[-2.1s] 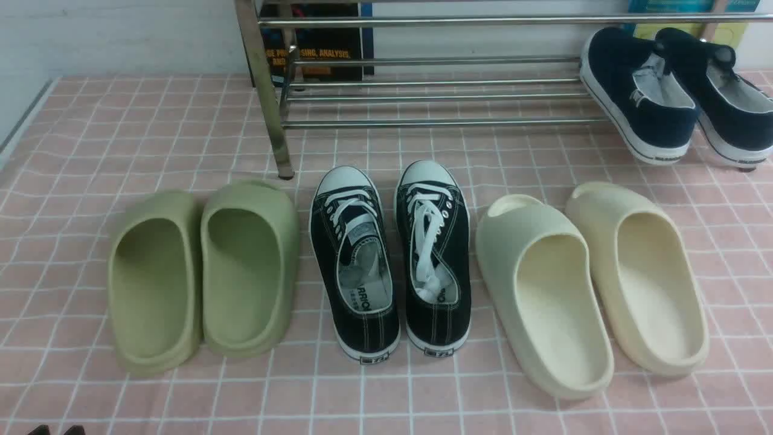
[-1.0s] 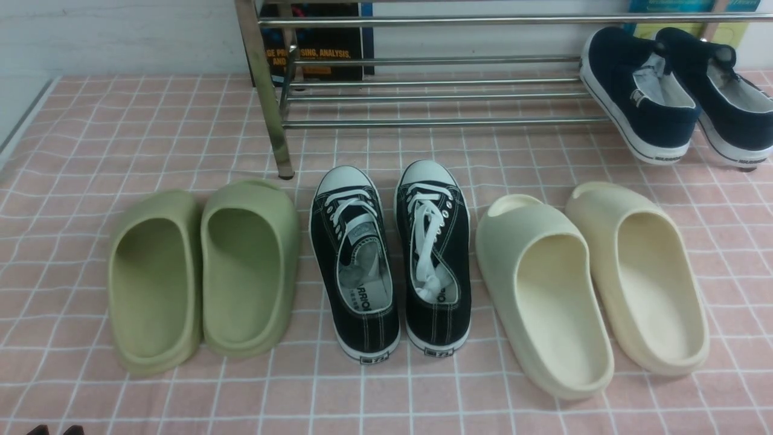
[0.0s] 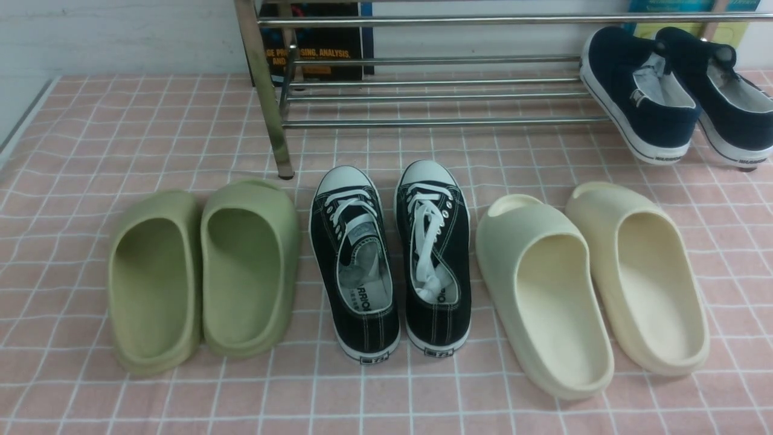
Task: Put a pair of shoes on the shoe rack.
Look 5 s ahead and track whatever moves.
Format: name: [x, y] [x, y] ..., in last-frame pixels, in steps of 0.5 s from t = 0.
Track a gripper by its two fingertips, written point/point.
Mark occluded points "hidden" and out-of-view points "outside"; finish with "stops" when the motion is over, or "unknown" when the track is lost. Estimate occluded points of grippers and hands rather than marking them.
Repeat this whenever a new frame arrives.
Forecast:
black lace-up sneaker: [355, 263] [355, 263] [355, 263] [355, 263] [343, 232] [347, 189] [356, 147] [364, 104] [366, 95] stops
robot's left gripper: outside [35, 160]/[35, 160] [303, 243]/[308, 244] [329, 266]/[381, 278] [340, 230]/[342, 230] [378, 99]/[380, 99] [394, 80]/[396, 80] [371, 82]/[373, 81] [349, 71]/[385, 70] [402, 232]/[439, 244] [417, 245]/[434, 249]

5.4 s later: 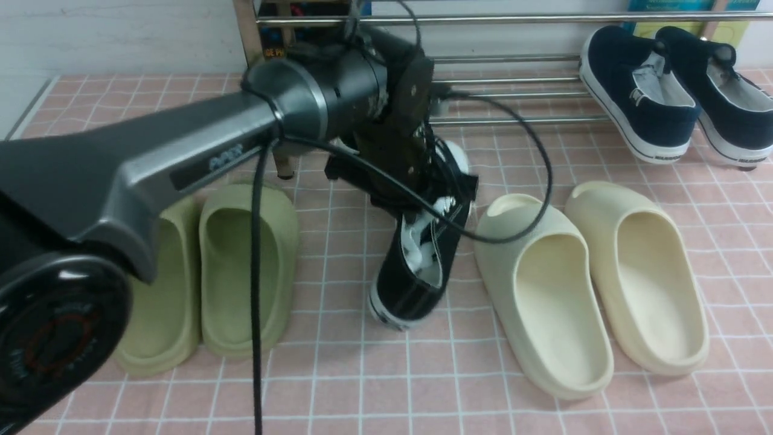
black lace-up sneaker: [424, 236] [449, 124] [446, 118] [443, 111] [444, 116] [444, 116] [444, 116] [448, 115] [451, 101] [443, 92] [438, 92]
robot's left gripper: [430, 213]/[432, 213] [450, 106]/[451, 106] [449, 91]/[450, 91] [443, 89]/[448, 88] [425, 70]/[451, 64] [425, 107]/[430, 108] [454, 234]/[454, 234] [464, 200]/[465, 200] [482, 133]/[483, 133] [469, 112]/[470, 112] [466, 108]/[467, 108]

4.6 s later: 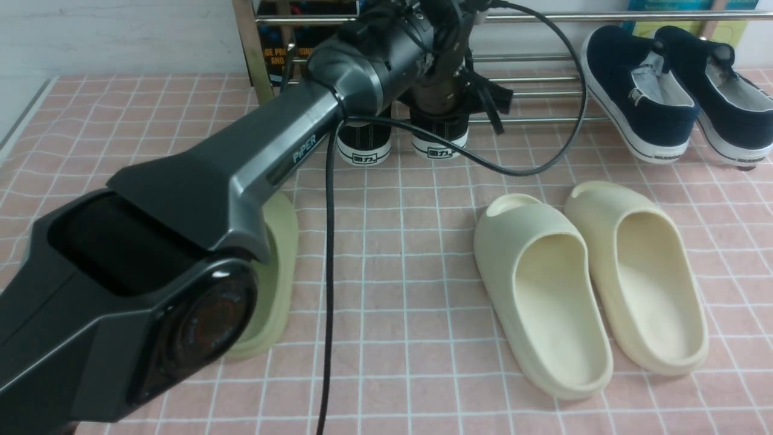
robot's left gripper: [468, 110]/[468, 110] [463, 112]/[464, 113] [460, 65]/[462, 66] outside outside [73, 152]/[76, 153] outside [74, 371]/[77, 373] [101, 427]/[106, 430] [62, 392]/[69, 393] [74, 431]/[81, 432]

